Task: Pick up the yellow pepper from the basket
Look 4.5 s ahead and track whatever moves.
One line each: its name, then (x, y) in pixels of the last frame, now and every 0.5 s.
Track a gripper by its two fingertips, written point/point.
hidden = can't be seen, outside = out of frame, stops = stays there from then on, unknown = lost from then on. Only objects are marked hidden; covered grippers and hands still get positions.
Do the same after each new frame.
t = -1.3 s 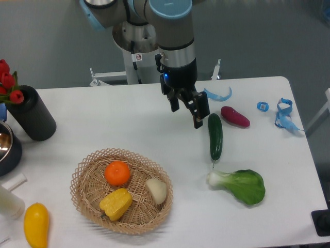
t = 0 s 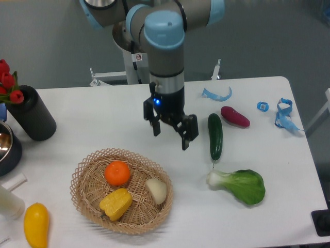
yellow bell pepper: (116, 204) (116, 204) (116, 204) (116, 204) (116, 204) (115, 204) (114, 204) (118, 204) (133, 206) (140, 209)
gripper: (186, 146)/(160, 133) (166, 183)/(138, 170) (139, 200)/(115, 184) (130, 209)/(108, 191) (124, 209)/(103, 192) (125, 211)/(104, 193) (119, 209)/(110, 201) (120, 205)/(112, 199) (141, 208)/(130, 203) (150, 210)/(137, 206)

